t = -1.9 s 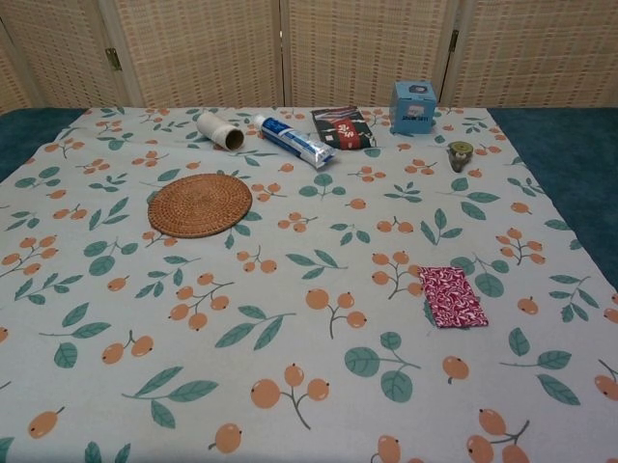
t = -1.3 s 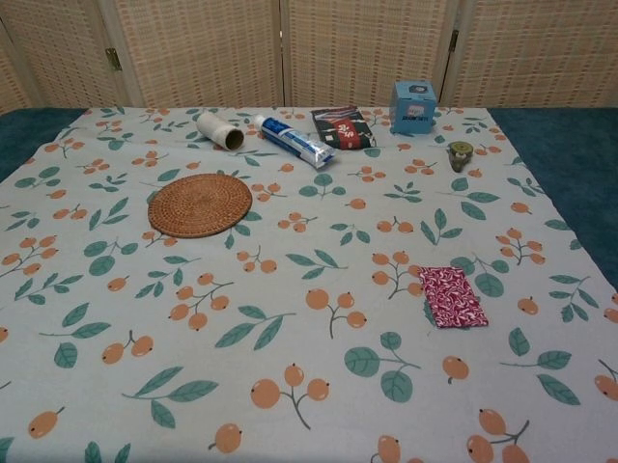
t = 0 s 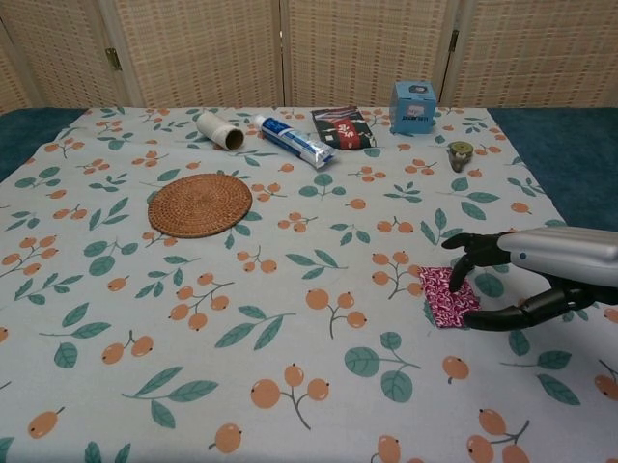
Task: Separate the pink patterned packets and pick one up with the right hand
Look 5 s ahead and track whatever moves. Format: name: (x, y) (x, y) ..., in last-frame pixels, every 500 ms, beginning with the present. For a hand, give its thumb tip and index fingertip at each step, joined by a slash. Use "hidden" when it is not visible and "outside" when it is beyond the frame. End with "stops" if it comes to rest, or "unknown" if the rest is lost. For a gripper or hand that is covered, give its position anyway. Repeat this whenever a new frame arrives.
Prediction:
pink patterned packet: (453, 296) (453, 297) (487, 298) (524, 298) (536, 297) stops
pink patterned packet: (453, 296) (453, 296) (471, 297) (489, 298) (491, 298) (490, 297) (482, 287) (477, 280) stops
right robot hand: (464, 319)/(453, 290) (451, 322)/(441, 293) (483, 323)/(473, 295) (523, 320)/(511, 291) (536, 311)/(523, 282) (495, 332)/(483, 301) (480, 310)/(472, 282) (488, 314)/(477, 285) (511, 345)/(493, 308) (504, 348)/(487, 311) (503, 351)/(486, 313)

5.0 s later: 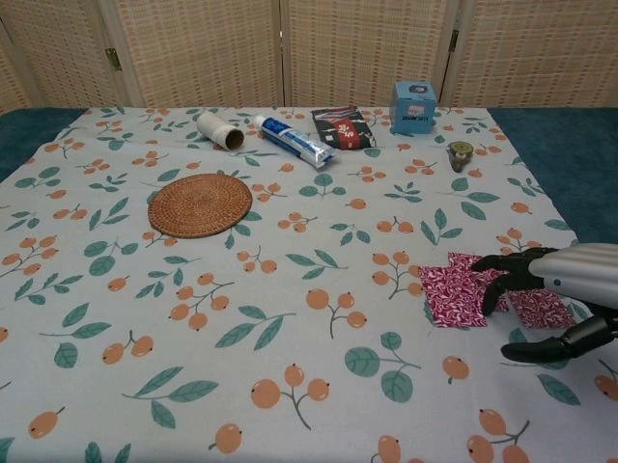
pink patterned packet: (477, 282) (473, 271) (458, 247) (451, 234) stops
right robot hand: (503, 351)/(486, 313) (493, 327)/(489, 303) (477, 297)/(475, 275) (486, 283)/(475, 250) (505, 287)/(475, 233) (499, 308)/(456, 234) (478, 322)/(444, 250) (464, 329)/(433, 257) (463, 330)/(433, 261) (458, 330)/(431, 264) (457, 330)/(430, 266)

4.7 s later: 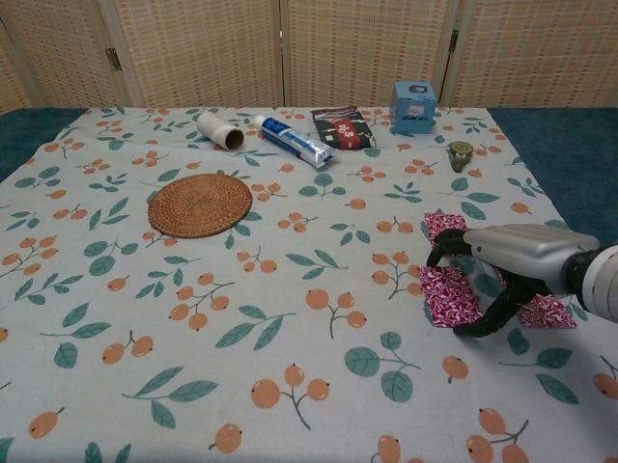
pink patterned packet: (451, 297) (451, 298) (491, 276) (540, 289) (532, 294) stops
right robot hand: (456, 330)/(430, 266) (458, 330)/(431, 266) (500, 308)/(471, 243) (551, 320)/(519, 258) (544, 324)/(510, 261) (541, 311)/(505, 244) (511, 266)/(485, 204) (458, 253)/(445, 202) (448, 257)/(438, 209) (446, 258)/(436, 211) (454, 254)/(443, 210)

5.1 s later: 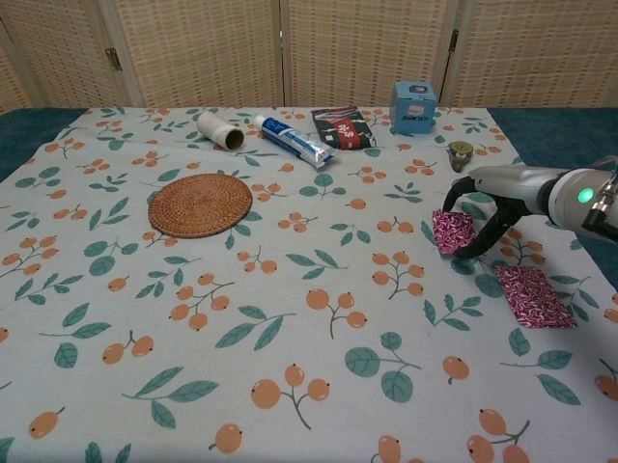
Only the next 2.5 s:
pink patterned packet: (455, 232) (490, 231) (531, 276) (538, 292) (531, 294) (532, 296)
right robot hand: (456, 253)/(445, 210) (496, 254)/(477, 207) (545, 303)/(511, 246) (551, 320)/(515, 260) (555, 303)/(517, 237) (570, 281)/(531, 209)

